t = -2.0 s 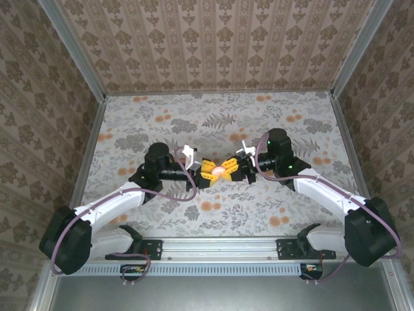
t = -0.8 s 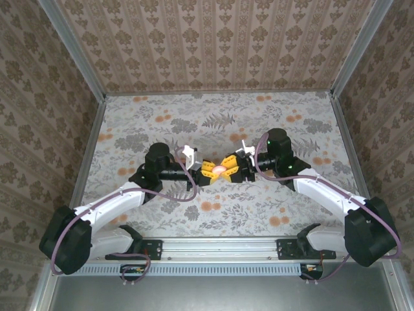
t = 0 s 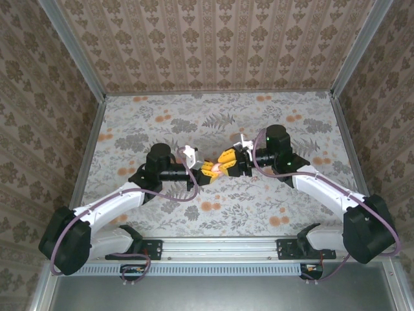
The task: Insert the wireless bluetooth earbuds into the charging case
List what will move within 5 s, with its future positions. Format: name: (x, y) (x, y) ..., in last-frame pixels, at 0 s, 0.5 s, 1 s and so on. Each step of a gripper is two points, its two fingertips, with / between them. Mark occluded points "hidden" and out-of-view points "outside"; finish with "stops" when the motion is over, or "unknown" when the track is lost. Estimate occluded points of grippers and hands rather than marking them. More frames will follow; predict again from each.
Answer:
robot's right gripper: (219, 167)/(219, 160) (220, 160)/(221, 154) (225, 171)/(224, 159) (221, 173)/(220, 163) (220, 174)/(219, 168) (220, 171)/(220, 169) (221, 169)/(220, 168) (220, 169)/(220, 167) (221, 171)/(220, 164) (221, 166)/(221, 157) (224, 154)/(226, 146)

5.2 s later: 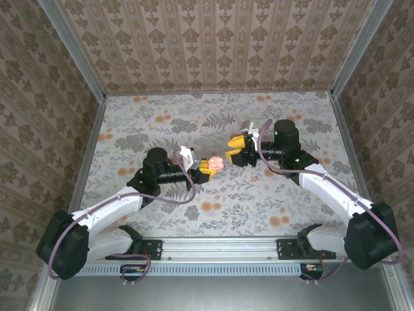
pink charging case: (215, 164) (213, 163) (210, 161) (207, 161) stops
robot's left gripper: (215, 168)/(216, 171) (211, 167)/(212, 170) (209, 166)/(211, 169) (205, 166)/(207, 169) (203, 165)/(205, 168) stops
robot's right gripper: (225, 153)/(228, 144) (240, 152)/(248, 147) (246, 156)/(254, 156) (235, 157)/(242, 157) (232, 158)/(241, 156) (231, 162)/(239, 161) (233, 155)/(241, 154) (234, 155)/(241, 155) (233, 157)/(239, 156) (233, 159)/(238, 159) (234, 160)/(238, 160)

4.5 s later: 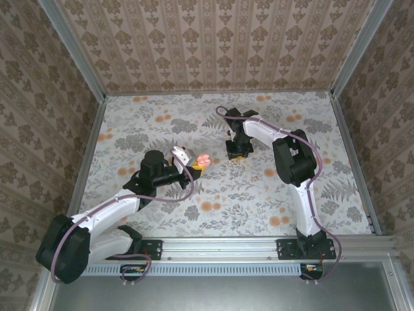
pink charging case: (203, 161) (205, 161) (208, 162) (212, 160) (215, 157) (216, 154) stops
robot's left gripper: (202, 164)/(204, 167) (202, 164)/(204, 167) (207, 167)/(209, 169) (212, 164)/(214, 166) (216, 161)/(217, 163) (217, 158)/(218, 160) stops
robot's right gripper: (233, 159)/(238, 159) (234, 160)/(238, 160) (233, 156)/(237, 156) (232, 153)/(236, 153) (225, 151)/(228, 151) (218, 148)/(221, 147) (217, 149)/(220, 149) (216, 149)/(220, 148) (216, 150)/(219, 149) (215, 152)/(218, 150) (215, 154)/(219, 152)

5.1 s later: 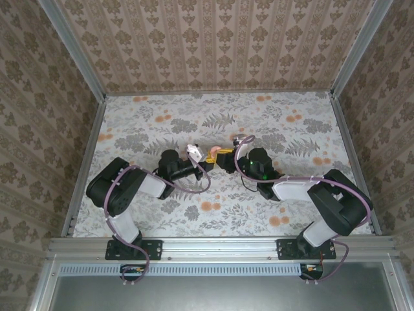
robot's right gripper: (215, 154)/(219, 152) (215, 154)/(220, 151) (215, 154)/(221, 151) (216, 154)/(223, 151) (217, 152)/(225, 149) (228, 148)/(236, 144) (228, 153)/(233, 150) (220, 153)/(226, 153) stops

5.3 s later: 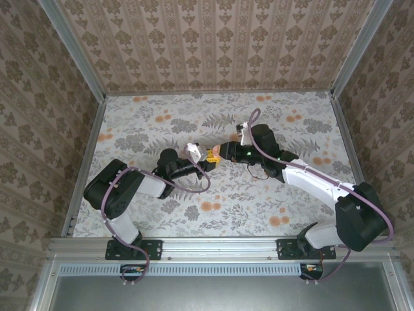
pink charging case: (217, 152) (217, 152) (217, 152) (216, 154) (213, 160) (211, 162) stops
pink earbud: (217, 154) (217, 154) hidden hidden (213, 162) (212, 164) stops
robot's left gripper: (218, 155)/(220, 158) (218, 155)/(220, 158) (218, 156)/(220, 158) (218, 155)/(220, 158) (212, 164)/(213, 167) (210, 164)/(212, 167) (210, 166)/(211, 169) stops
robot's right gripper: (218, 150)/(222, 151) (216, 150)/(221, 151) (215, 152)/(220, 152) (220, 151)/(226, 151) (245, 165)/(253, 167) (253, 179)/(261, 181) (251, 177)/(259, 179) (252, 178)/(258, 180) (253, 178)/(258, 178) (252, 177)/(258, 178) (252, 175)/(256, 175)

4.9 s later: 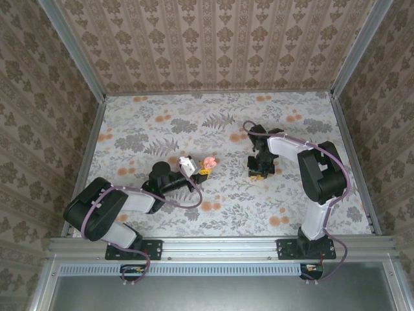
pink charging case: (210, 163) (211, 166) (216, 164) (219, 164) stops
pink earbud: (210, 165) (212, 168) (217, 166) (219, 166) (219, 165) hidden hidden hidden hidden hidden (219, 163)
pink earbud: (255, 178) hidden hidden hidden hidden hidden hidden hidden (217, 159) stops
robot's left gripper: (209, 167)/(210, 170) (211, 170)/(212, 173) (216, 168)/(217, 171) (218, 168)/(219, 171) (219, 167)/(220, 169) stops
robot's right gripper: (253, 177)/(257, 177) (246, 168)/(248, 168) (237, 161)/(239, 160) (229, 157)/(231, 155) (223, 158)/(225, 156) (221, 159)/(223, 157) (220, 162)/(222, 159) (219, 164)/(222, 158) (216, 164)/(222, 155) (223, 157)/(229, 153) (221, 160)/(226, 158)

